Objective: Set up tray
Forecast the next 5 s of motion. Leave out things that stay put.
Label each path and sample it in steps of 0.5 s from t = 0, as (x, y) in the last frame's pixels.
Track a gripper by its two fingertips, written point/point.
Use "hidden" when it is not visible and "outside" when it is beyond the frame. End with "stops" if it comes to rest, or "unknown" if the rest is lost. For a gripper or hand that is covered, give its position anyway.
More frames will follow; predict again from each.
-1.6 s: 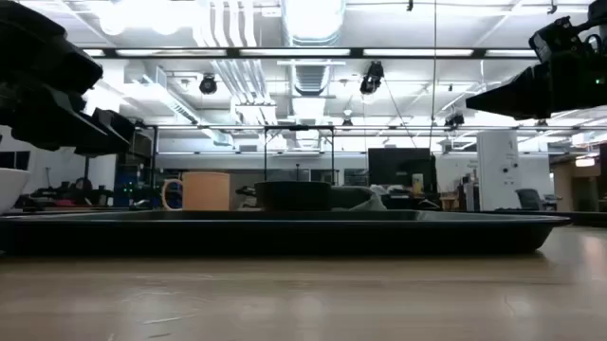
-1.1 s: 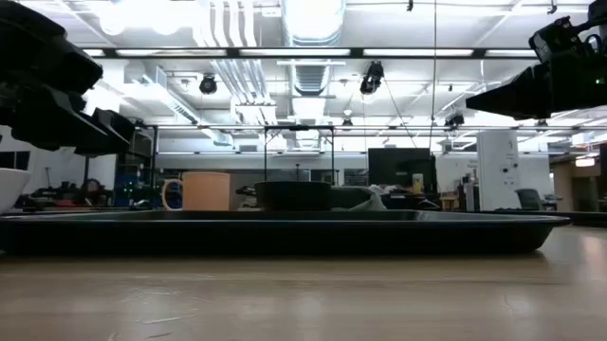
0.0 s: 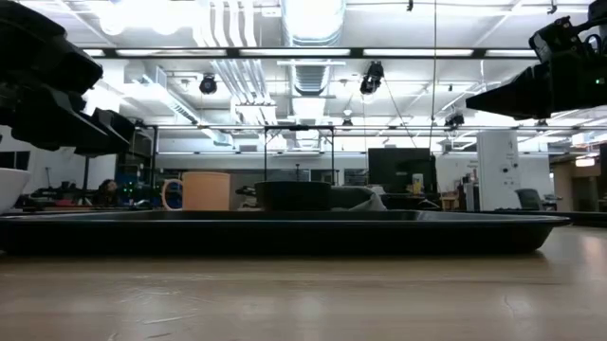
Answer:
robot's left gripper: (123, 149)/(109, 145) (123, 149)/(109, 145) (123, 149)/(109, 145) (123, 149)/(109, 145) (123, 149)/(109, 145) (123, 149)/(109, 145) (123, 149)/(109, 145) (123, 149)/(109, 145) (123, 149)/(109, 145) (154, 45)/(143, 37) outside

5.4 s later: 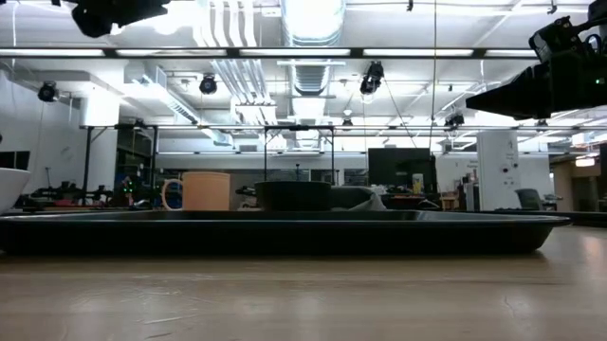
robot's left gripper: (173, 17)/(176, 10) (169, 57)/(175, 52) (187, 113)/(193, 110) (202, 144)/(208, 142) (207, 168)/(213, 167) (212, 169)/(218, 168) (211, 174)/(217, 173) (207, 180)/(212, 180) (206, 183)/(211, 182) (209, 182)/(209, 182) (210, 167)/(210, 167)

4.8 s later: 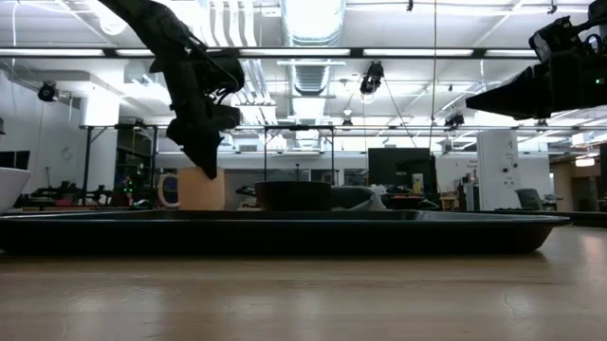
orange mug: (197, 192) (199, 178) (193, 183) (187, 188) (180, 192) stops
robot's left gripper: (211, 176)/(211, 176) (212, 162)/(212, 162) (211, 159)/(211, 159) (193, 175)/(193, 175) (188, 176)/(188, 176) (189, 176)/(188, 176) (189, 176)/(189, 176) (194, 176)/(193, 176) (185, 180)/(185, 181) (181, 183)/(181, 184) (182, 177)/(182, 178)

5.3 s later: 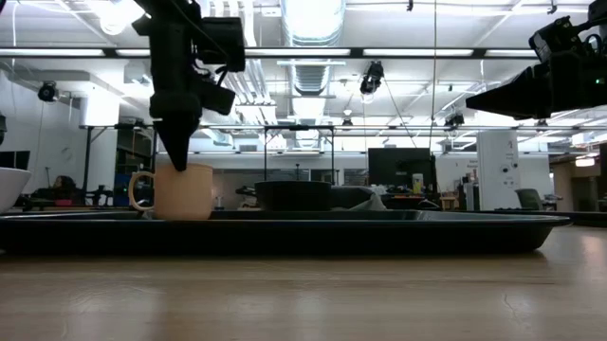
white plate: (9, 189) (9, 189) (9, 189) (9, 189) (9, 189) (9, 189) (9, 189) (13, 182) (29, 145) (46, 108) (60, 115)
robot's left gripper: (183, 168)/(183, 168) (183, 142)/(184, 139) (180, 112)/(171, 102) (130, 127)/(106, 116) (80, 151)/(50, 136) (76, 148)/(44, 131) (79, 169)/(46, 154) (55, 198)/(18, 186) (39, 191)/(36, 190) (75, 155)/(75, 155) (120, 146)/(120, 146)

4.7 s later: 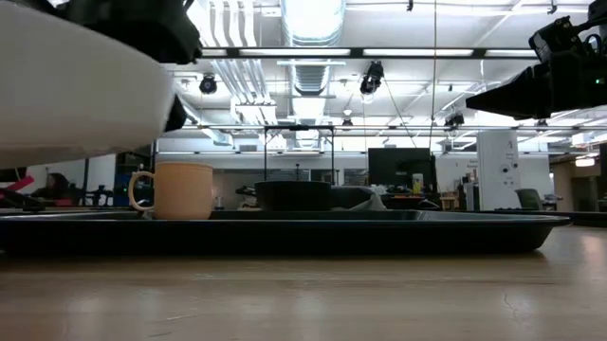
white plate: (52, 93) (66, 129) (89, 145) (117, 171) (152, 163) (176, 166) (188, 176) (166, 185) (163, 187) (176, 206) (190, 219)
robot's left gripper: (97, 137)/(97, 137) (110, 147)/(110, 147) (176, 103)/(176, 103) (213, 129)/(213, 129) (241, 109)/(241, 109) (245, 114)/(245, 114) (245, 137)/(245, 137) (240, 152)/(240, 152) (238, 158)/(238, 158) stops

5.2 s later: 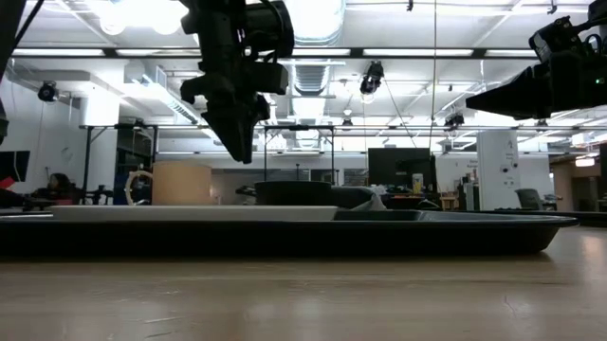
white plate: (193, 220) (193, 220) (193, 220) (193, 220) (188, 220) (180, 220) (175, 220) stops
robot's left gripper: (245, 158)/(240, 158) (211, 183)/(203, 183) (166, 204)/(156, 204) (126, 215)/(114, 216) (100, 211)/(86, 211) (96, 207)/(83, 207) (161, 162)/(151, 159) (208, 165)/(199, 162) (216, 146)/(208, 142) (166, 139)/(155, 137) (161, 111)/(150, 108)

